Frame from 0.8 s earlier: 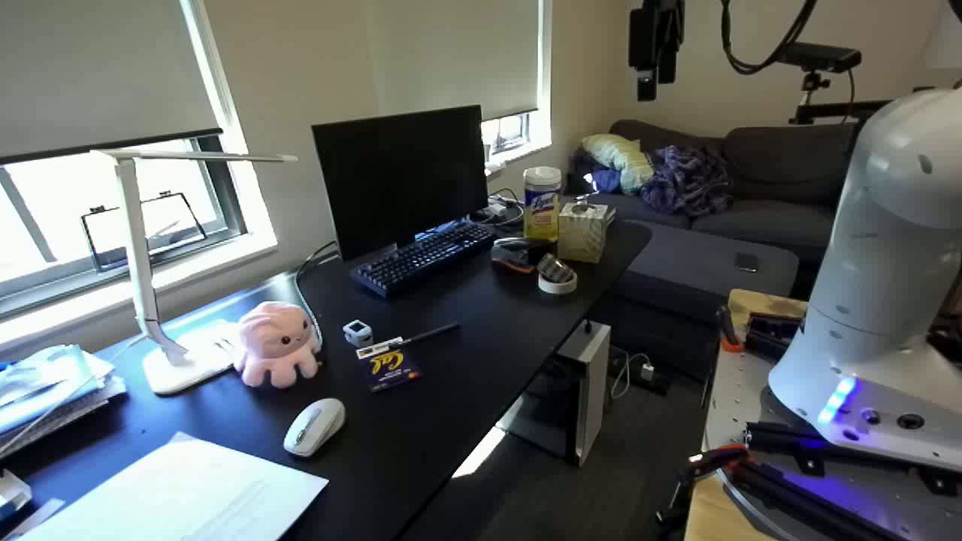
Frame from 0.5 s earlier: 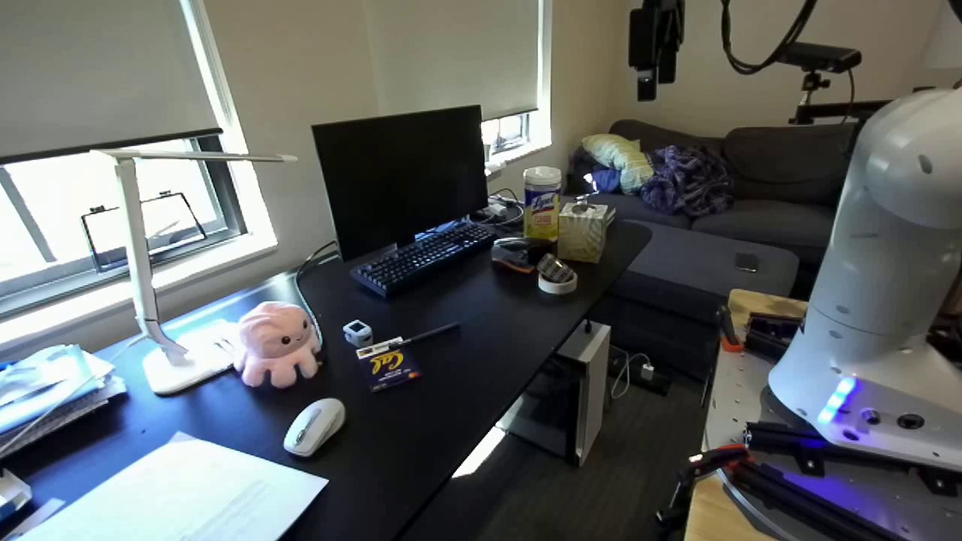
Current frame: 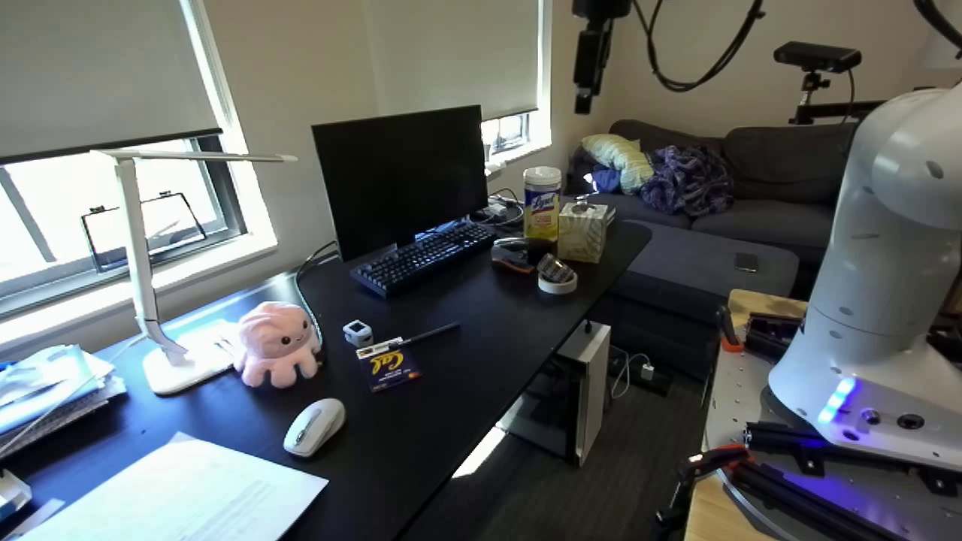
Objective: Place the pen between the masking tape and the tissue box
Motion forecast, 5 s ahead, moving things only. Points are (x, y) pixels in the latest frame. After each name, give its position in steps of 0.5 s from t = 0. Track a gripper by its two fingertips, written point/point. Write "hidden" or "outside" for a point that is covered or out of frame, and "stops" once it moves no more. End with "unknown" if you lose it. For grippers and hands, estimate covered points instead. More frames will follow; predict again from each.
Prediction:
gripper: (592, 95)/(582, 113) (480, 164)/(479, 184) (438, 215)/(442, 235) (435, 234)/(440, 253) (415, 295)/(421, 311) (395, 314)/(405, 331) (397, 321)/(407, 337) (399, 327)/(409, 343) (398, 328)/(409, 345) (404, 334)/(410, 344) (419, 336)/(421, 339)

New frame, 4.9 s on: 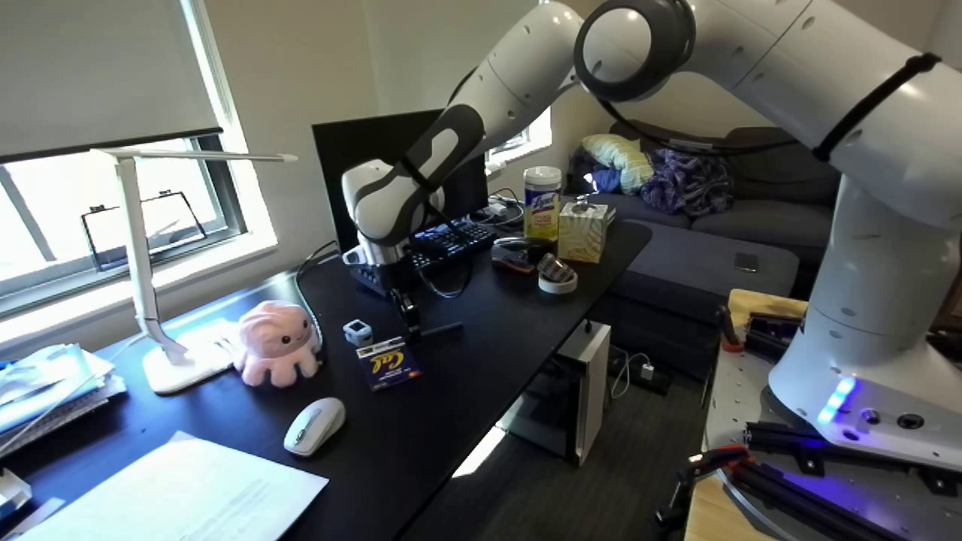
black pen: (434, 332) (442, 330) (451, 324) (474, 269) (522, 208) (567, 159) (575, 164) (577, 205) (577, 235) (578, 258) (579, 269)
gripper: (417, 337)/(418, 339) (426, 335)/(428, 337) (436, 329)/(437, 331) (463, 275)/(463, 277) (503, 199)/(501, 200) (572, 158)/(569, 159) (571, 163)/(568, 164) (569, 203)/(567, 203) (572, 234)/(569, 235) (571, 252)/(568, 254) (571, 257)/(565, 261)

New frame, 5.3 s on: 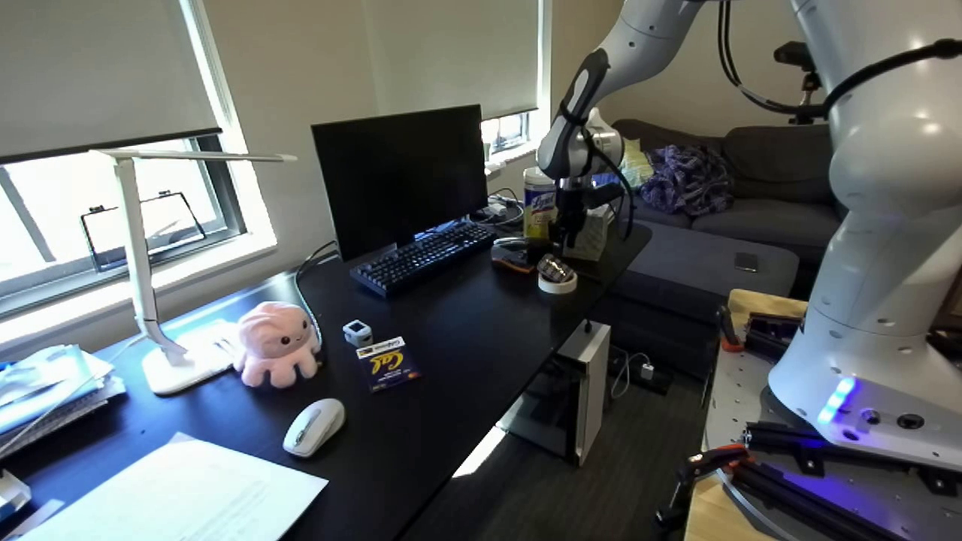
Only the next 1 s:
gripper: (571, 247)/(559, 253) (574, 174)/(551, 179) (534, 121)/(511, 122)

